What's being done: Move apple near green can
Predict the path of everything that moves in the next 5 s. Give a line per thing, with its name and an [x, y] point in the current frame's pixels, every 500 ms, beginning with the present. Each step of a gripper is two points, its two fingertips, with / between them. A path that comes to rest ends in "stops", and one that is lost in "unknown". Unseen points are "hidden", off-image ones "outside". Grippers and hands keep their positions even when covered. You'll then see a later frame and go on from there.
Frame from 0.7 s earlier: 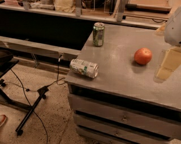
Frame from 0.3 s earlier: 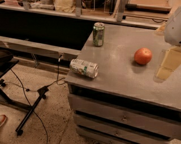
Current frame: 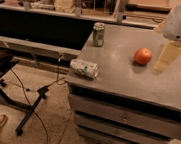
red apple: [143, 56] [143, 56] [143, 56] [143, 56] [143, 54] [143, 54] [141, 54] [136, 47] [126, 40] [116, 35] [112, 33]
robot gripper: [156, 73]/[154, 30] [147, 62]/[149, 28] [143, 60]/[146, 33] [141, 64]/[145, 41] [140, 60]/[142, 48] [139, 60]/[142, 49] [138, 60]/[140, 49] [133, 54]/[134, 41] [124, 48]/[125, 34] [114, 42]/[115, 29] [109, 40]/[111, 28]

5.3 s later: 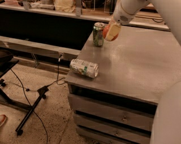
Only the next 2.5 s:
red apple: [111, 33] [111, 36] [112, 37] [112, 38] [112, 39] [112, 40]
robot gripper: [108, 39]/[110, 28] [109, 41]/[111, 30] [110, 43]/[111, 32] [109, 44]/[111, 33] [109, 46]/[111, 33] [108, 48]/[111, 31]

